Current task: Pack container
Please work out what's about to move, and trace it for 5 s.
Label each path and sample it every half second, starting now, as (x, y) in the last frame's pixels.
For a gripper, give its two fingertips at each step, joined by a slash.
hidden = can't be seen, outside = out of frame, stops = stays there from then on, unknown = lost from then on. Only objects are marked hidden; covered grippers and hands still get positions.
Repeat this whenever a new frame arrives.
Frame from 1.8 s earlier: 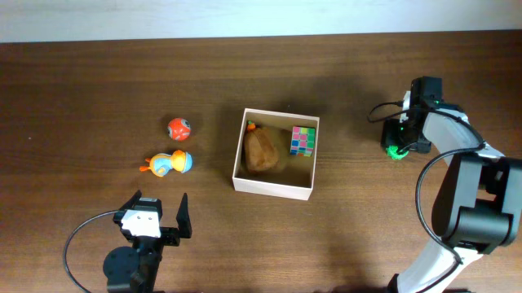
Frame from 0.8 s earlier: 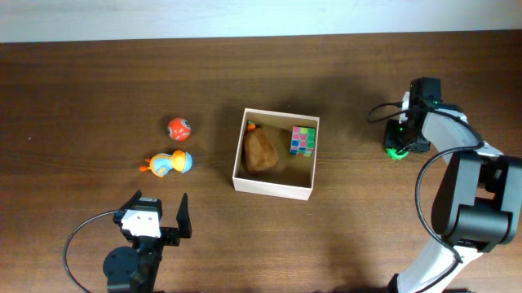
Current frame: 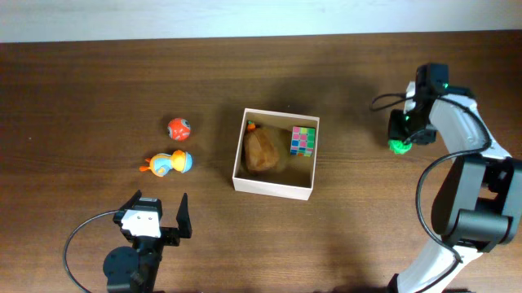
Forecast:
green ridged ball: (400, 145) hidden hidden (355, 90) (355, 90) (354, 91) (354, 91) (349, 92) (343, 94) (341, 98) (341, 100)
robot's right gripper: (391, 134)/(407, 137) (355, 107)/(373, 106) (341, 100)/(360, 96) (350, 82)/(371, 81) (350, 76)/(369, 79) (349, 79)/(369, 83) (349, 79)/(368, 84) (345, 77)/(363, 82) (328, 81)/(346, 84) (331, 87)/(346, 89) (335, 95)/(348, 97)

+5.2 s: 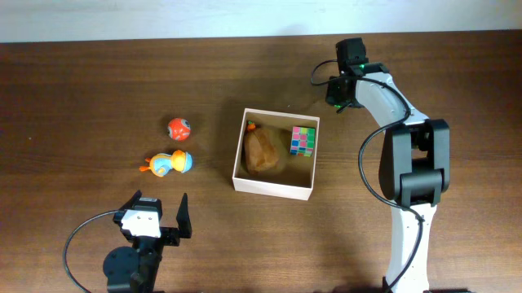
green ridged ball: (342, 100) (343, 100) (344, 99) (346, 98) (346, 98) (349, 93) (358, 82) (312, 98) (289, 112) (285, 133) (279, 136)
robot's right gripper: (335, 96)/(349, 98) (339, 96)/(352, 98) (342, 88)/(355, 89) (345, 91)/(353, 92) (346, 91)/(351, 91) (349, 82)/(354, 82) (353, 73)/(358, 72) (306, 90)/(310, 88) (282, 105)/(286, 102) (279, 125)/(284, 122) (285, 124)/(289, 122)

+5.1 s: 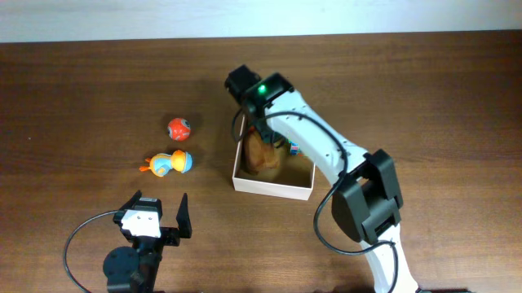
robot's left gripper: (142, 192)/(184, 195) (142, 192)/(184, 195) (142, 192)/(184, 195) (142, 192)/(184, 195) (142, 192)/(184, 195) (142, 192)/(184, 195) (142, 192)/(184, 195) (142, 192)/(184, 195) (140, 190)/(183, 193) (134, 145)/(180, 148) (172, 150)/(205, 144)
robot's right gripper: (285, 127)/(289, 124) (280, 127)/(287, 122) (278, 129)/(290, 119) (267, 130)/(278, 119) (208, 143)/(222, 131) (215, 123)/(230, 112) (347, 79)/(375, 84) (367, 111)/(404, 122) stops

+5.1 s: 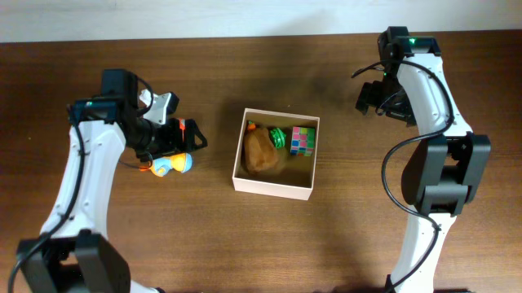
blue and orange duck toy: (168, 164) (168, 164) (168, 164) (168, 164) (168, 164) (169, 165) (172, 154) (178, 134) (229, 140) (255, 158) (253, 167)
robot's left gripper: (174, 151)/(206, 143) (139, 161)/(177, 148) (153, 150)/(190, 144) (155, 152)/(190, 156) (162, 157)/(194, 162) (171, 163)/(188, 166) (176, 162)/(181, 163) (179, 126)/(185, 126) (248, 135)/(253, 136) (262, 150)/(268, 152) (258, 162)/(264, 163)

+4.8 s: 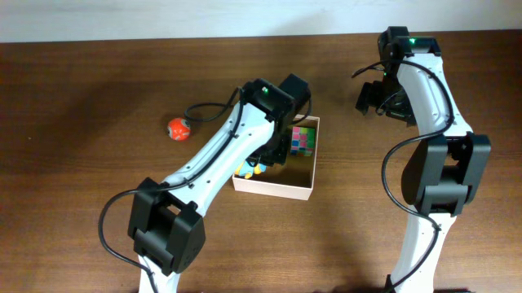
robot's left gripper: (257, 160)/(263, 162) (266, 163)/(271, 164) (269, 167)/(274, 169) (248, 162)/(281, 173) (247, 157)/(283, 168) (186, 93)/(228, 88) (167, 100)/(204, 91) (167, 120)/(201, 109) (169, 133)/(198, 124) (174, 131)/(188, 126) (175, 135)/(189, 131)

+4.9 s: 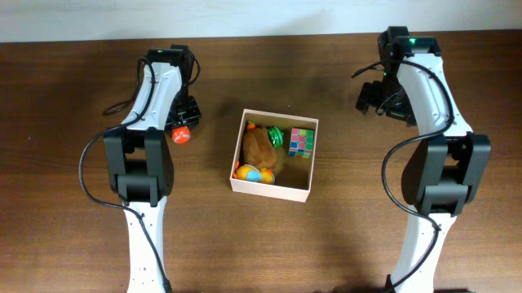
red-orange patterned ball: (181, 133) (181, 111) (245, 112) (263, 135) (281, 157) (294, 168) (289, 167) (290, 165) (294, 164) stops
robot's left gripper: (174, 136)/(188, 131) (177, 110)/(193, 108) (244, 107)/(260, 111) (273, 122)/(289, 129) (280, 155)/(295, 164) (280, 153)/(303, 167) (280, 151)/(305, 167) (267, 122)/(295, 136) (152, 68)/(194, 60) (141, 77)/(181, 63) (129, 80)/(169, 67)

